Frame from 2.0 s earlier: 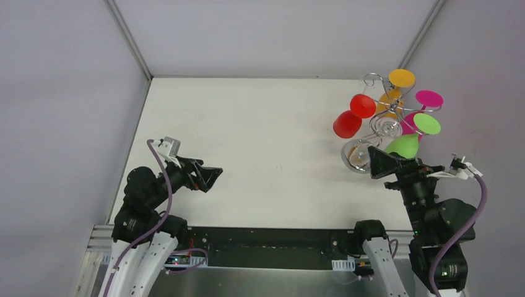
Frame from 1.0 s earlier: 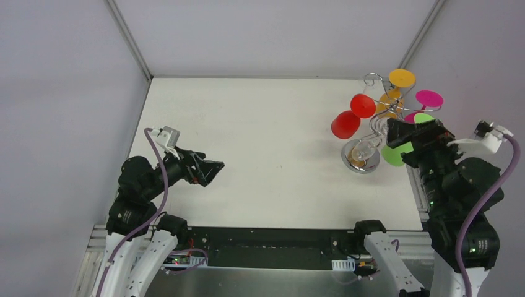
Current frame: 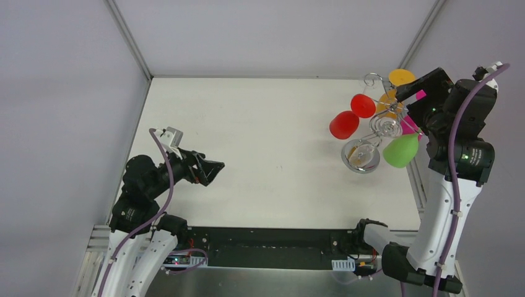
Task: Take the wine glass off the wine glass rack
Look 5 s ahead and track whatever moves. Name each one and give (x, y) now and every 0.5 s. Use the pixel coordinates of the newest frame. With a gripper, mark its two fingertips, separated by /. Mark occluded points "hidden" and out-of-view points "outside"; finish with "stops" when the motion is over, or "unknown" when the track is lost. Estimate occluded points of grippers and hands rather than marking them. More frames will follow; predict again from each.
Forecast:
chrome wine glass rack: (380, 126) (380, 126) (380, 126) (380, 126) (380, 126) (380, 126) (380, 126) (379, 125) (377, 124) (370, 120) (350, 111)
clear wine glass: (372, 144) (372, 144) (372, 144) (372, 144) (372, 144) (372, 144) (372, 144) (371, 143) (369, 142) (363, 138) (347, 134)
red wine glass: (352, 118) (352, 118) (352, 118) (352, 118) (352, 118) (352, 118) (352, 118) (351, 117) (349, 116) (341, 113) (319, 110)
orange wine glass: (393, 97) (393, 97) (393, 97) (393, 97) (393, 97) (393, 97) (393, 97) (392, 96) (391, 96) (384, 92) (359, 81)
pink wine glass: (415, 118) (415, 118) (415, 118) (415, 118) (415, 118) (415, 118) (415, 118) (414, 118) (411, 118) (405, 116) (384, 99)
green wine glass: (408, 144) (408, 144) (408, 144) (408, 144) (408, 144) (408, 144) (408, 144) (406, 143) (404, 142) (398, 140) (381, 127)
robot's right gripper: (400, 88)/(418, 109) (401, 91)/(410, 109) (399, 88)/(404, 102) (400, 87)/(403, 97) (398, 91)/(400, 98) (397, 93)/(398, 96) (398, 93)/(398, 95) (397, 93)/(397, 94) (394, 90)/(394, 92) (391, 88)/(391, 89) (365, 76)/(365, 77)

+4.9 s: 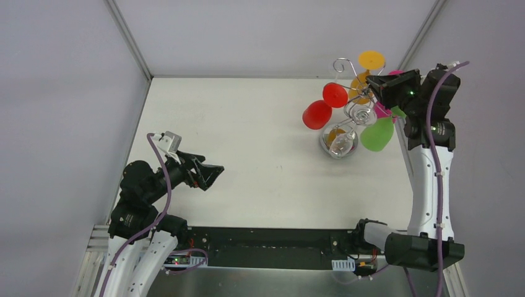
chrome wine glass rack: (354, 111) (321, 111) (293, 115) (277, 119) stops
clear wine glass: (349, 134) (323, 141) (300, 145) (288, 148) (288, 150) (286, 147) (284, 143) (284, 141) stops
red wine glass: (322, 109) (292, 120) (267, 132) (253, 139) (250, 140) (250, 137) (249, 134) (247, 132) stops
orange wine glass: (363, 81) (322, 83) (287, 87) (268, 92) (265, 93) (265, 92) (264, 90) stops
pink wine glass: (388, 99) (349, 95) (317, 95) (299, 98) (296, 99) (296, 97) stops
green wine glass: (384, 127) (354, 125) (327, 124) (311, 125) (308, 125) (307, 123) (306, 121) (305, 118) stops
robot's left gripper: (205, 156)/(223, 165) (201, 154)/(220, 162) (185, 153)/(208, 156) (177, 153)/(201, 154) (176, 153)/(200, 153) (176, 154)/(200, 154) (176, 154)/(200, 154) (175, 154)/(199, 154) (175, 154)/(199, 154) (176, 154)/(200, 154) (190, 152)/(212, 154)
robot's right gripper: (368, 77)/(368, 78) (329, 80)/(330, 82) (295, 88)/(296, 88) (276, 94)/(277, 94) (275, 94)/(276, 94) (273, 91)/(275, 92) (271, 85)/(274, 88) (269, 69)/(274, 72) (278, 70)/(287, 76) (301, 87)/(317, 92) (311, 114)/(332, 117)

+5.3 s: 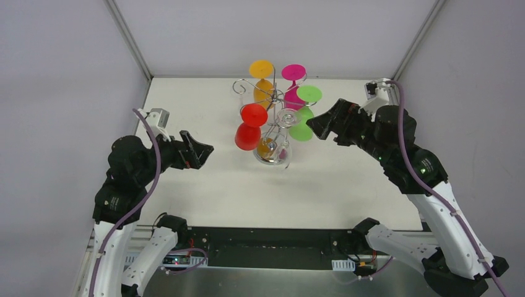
robot's left gripper: (191, 143)/(213, 145) (198, 135)/(220, 135) (209, 138)/(233, 141) (206, 138)/(231, 138) (202, 137)/(227, 137) (200, 137)/(226, 137) (199, 139)/(224, 138) (196, 140)/(222, 138) stops
robot's right gripper: (309, 121)/(330, 125) (299, 120)/(316, 129) (299, 115)/(308, 125) (296, 111)/(300, 117) (295, 111)/(297, 115) (292, 114)/(293, 117) (292, 115)/(292, 115) (295, 117)/(295, 117) (293, 118)/(293, 118) (285, 117)/(285, 117) (283, 111)/(283, 111)

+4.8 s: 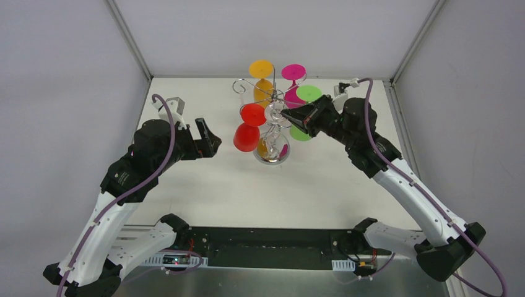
clear wine glass: (275, 134) (279, 132) (287, 126) (298, 132) (307, 142) (308, 158) (297, 171) (279, 181) (261, 190) (246, 191) (236, 188)
robot's left gripper: (195, 141)/(220, 140) (194, 140)/(220, 140) (194, 141)/(220, 140) (193, 141)/(218, 140) (196, 143)/(220, 141) (208, 157)/(227, 154) (217, 171)/(231, 165) (224, 181)/(237, 172) (230, 189)/(241, 178) (230, 195)/(240, 184) (233, 195)/(240, 186)
robot's right gripper: (283, 112)/(283, 112) (286, 107)/(286, 107) (298, 104)/(298, 104) (307, 112)/(307, 112) (318, 123)/(318, 123) (316, 147)/(316, 147) (304, 160)/(304, 160) (285, 176)/(285, 176) (261, 193)/(261, 193) (240, 197)/(240, 197) (230, 205)/(230, 205)

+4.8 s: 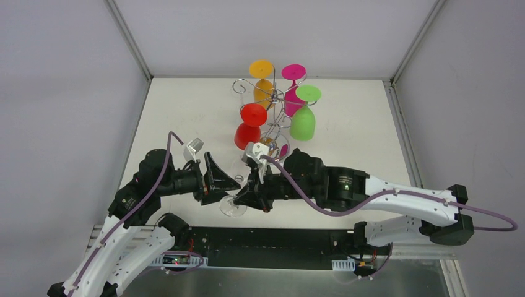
clear wine glass: (238, 190) (233, 185) (231, 182) (231, 180) (234, 180) (237, 183) (238, 190) (236, 197) (234, 201) stops
robot's left gripper: (231, 195)/(240, 185) (234, 195)/(239, 188) (236, 192)/(237, 191) (237, 192)/(237, 191) (238, 195)/(238, 194) (238, 202)/(238, 202) (233, 211)/(233, 212) (228, 220)/(228, 221) (227, 224)/(227, 224) stops
robot's right gripper: (234, 199)/(234, 199) (227, 207)/(227, 207) (226, 206)/(226, 206) (227, 206)/(227, 206) (235, 207)/(239, 193) (252, 178)/(261, 168) (265, 163)/(273, 159) (258, 170)/(264, 166) (252, 173)/(254, 171) (251, 177)/(252, 176) (251, 180)/(252, 180)

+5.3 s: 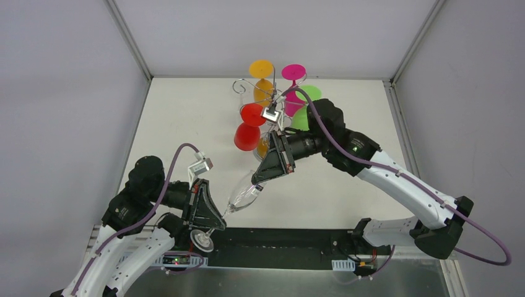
clear wine glass: (234, 202) (234, 202) (245, 204) (267, 196) (298, 182) (317, 163) (330, 141) (346, 117) (354, 110) stops
robot's left gripper: (226, 224)/(226, 225) (227, 223)/(227, 224) (232, 212)/(231, 218) (235, 200)/(237, 205) (227, 183)/(232, 188) (210, 179)/(219, 185) (201, 178)/(211, 183) (195, 178)/(206, 182) (192, 176)/(203, 180) stops
robot's right gripper: (252, 181)/(252, 181) (252, 182)/(252, 182) (259, 186)/(259, 186) (278, 186)/(278, 186) (305, 171)/(305, 171) (325, 147)/(325, 147) (335, 121)/(335, 121) (352, 97)/(352, 97) (360, 92)/(360, 92) stops

